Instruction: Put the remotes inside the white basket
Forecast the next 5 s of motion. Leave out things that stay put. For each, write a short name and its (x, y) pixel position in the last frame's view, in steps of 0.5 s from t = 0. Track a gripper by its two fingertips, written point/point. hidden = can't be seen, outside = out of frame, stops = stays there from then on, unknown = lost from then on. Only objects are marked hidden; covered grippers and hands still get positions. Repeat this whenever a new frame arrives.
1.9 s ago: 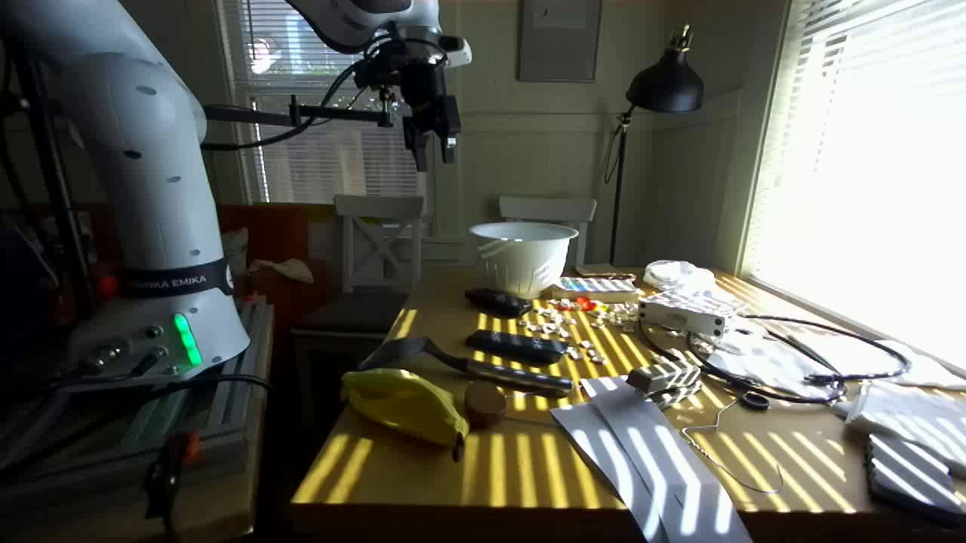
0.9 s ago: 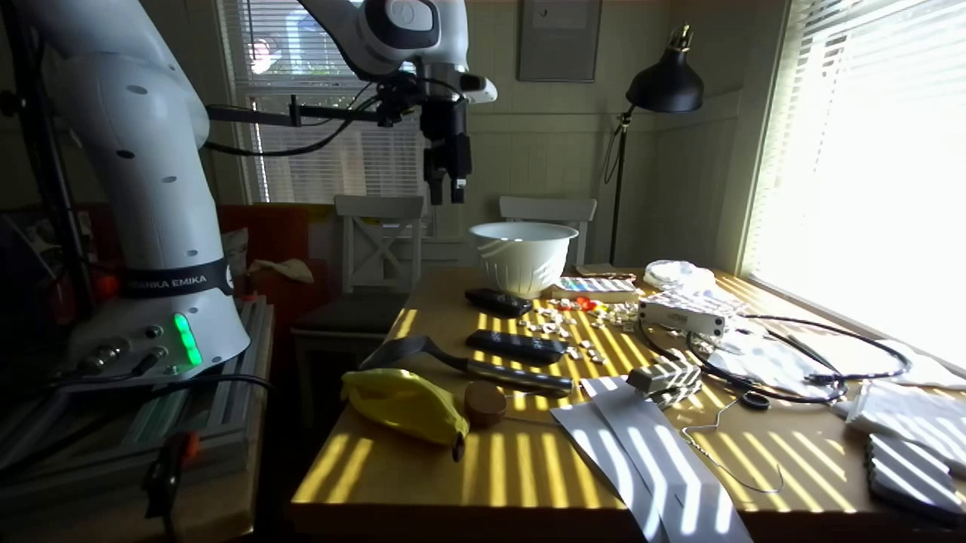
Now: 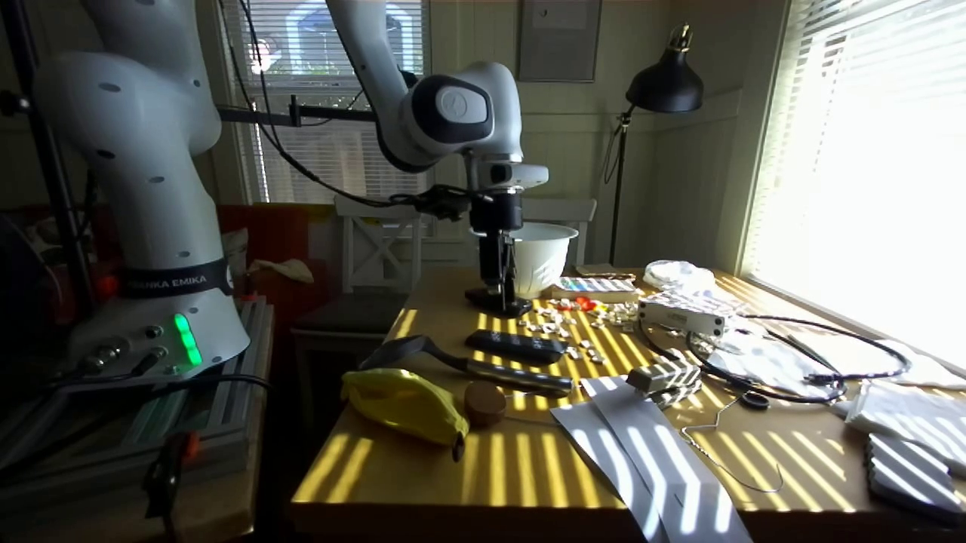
long black remote: (515, 347) (515, 347) (515, 347) (515, 347) (515, 347) (515, 347) (515, 347) (515, 346) (534, 310) (562, 257) (568, 234)
gripper: (500, 310)/(510, 302) (484, 324)/(513, 321) (464, 323)/(497, 321) (476, 323)/(505, 318) (498, 322)/(519, 309) (497, 334)/(515, 318) (494, 340)/(512, 324) (493, 351)/(508, 338) (498, 351)/(508, 343) (542, 293)/(551, 285) (542, 210)/(546, 201)

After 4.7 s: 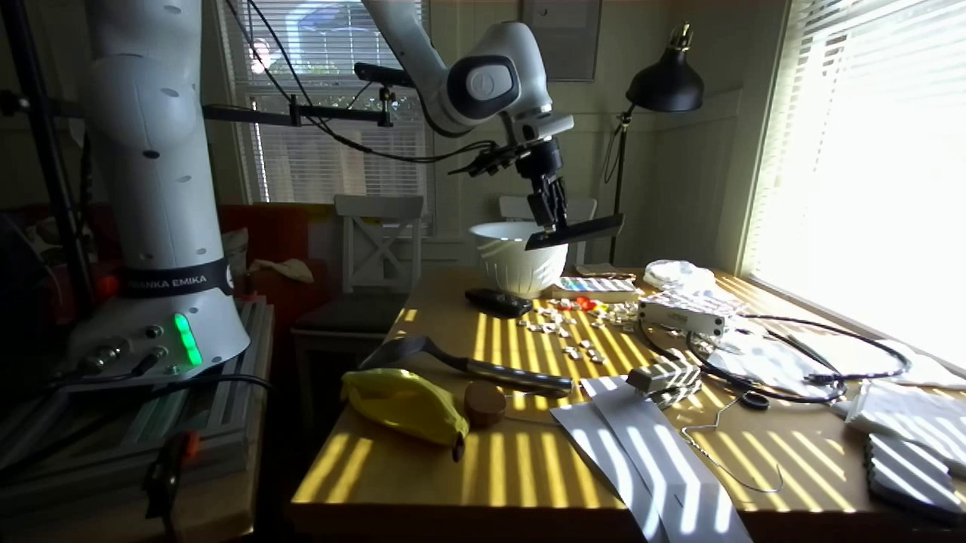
long black remote: (575, 232) (562, 235) (549, 238) (540, 240) hidden hidden hidden hidden hidden hidden hidden
gripper: (557, 244)/(564, 236) (524, 198)/(526, 189) (520, 236)/(521, 227) (522, 264)/(522, 256) (525, 260)/(522, 251) (542, 224)/(547, 212) (529, 255)/(554, 244) (457, 295)/(484, 287) (458, 311)/(491, 306) (485, 306)/(513, 295) (506, 310)/(528, 297)

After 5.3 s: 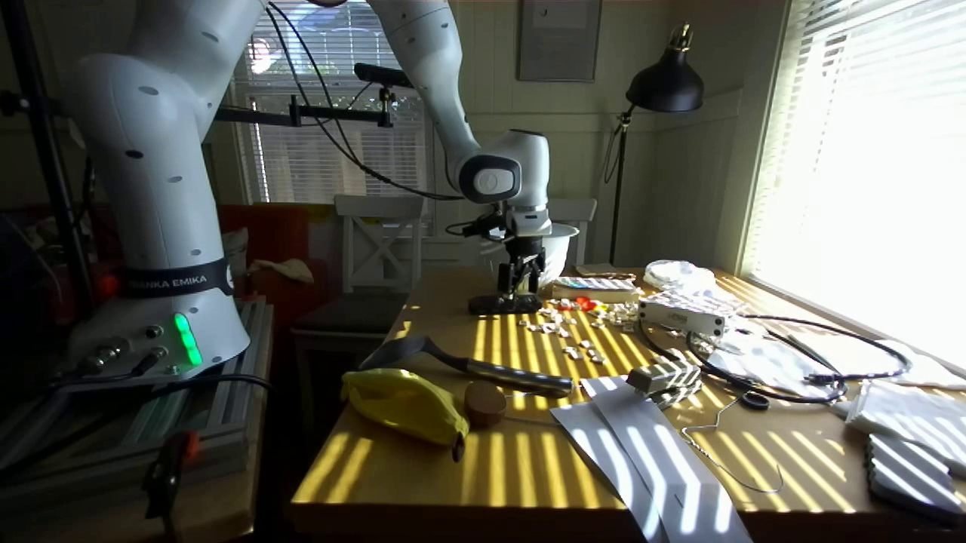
short black remote: (504, 303) (504, 303) (504, 303) (506, 301) (535, 274) (564, 246) (558, 235) (534, 232) (519, 235) hidden hidden
gripper: (512, 307)/(533, 293) (509, 304)/(519, 285) (502, 315)/(507, 294) (492, 309)/(494, 291) (493, 313)/(493, 303) (545, 278)/(546, 268) (552, 206)/(554, 194) (515, 210)/(516, 198) (507, 254)/(509, 243) (511, 262)/(513, 249) (548, 218)/(553, 201)

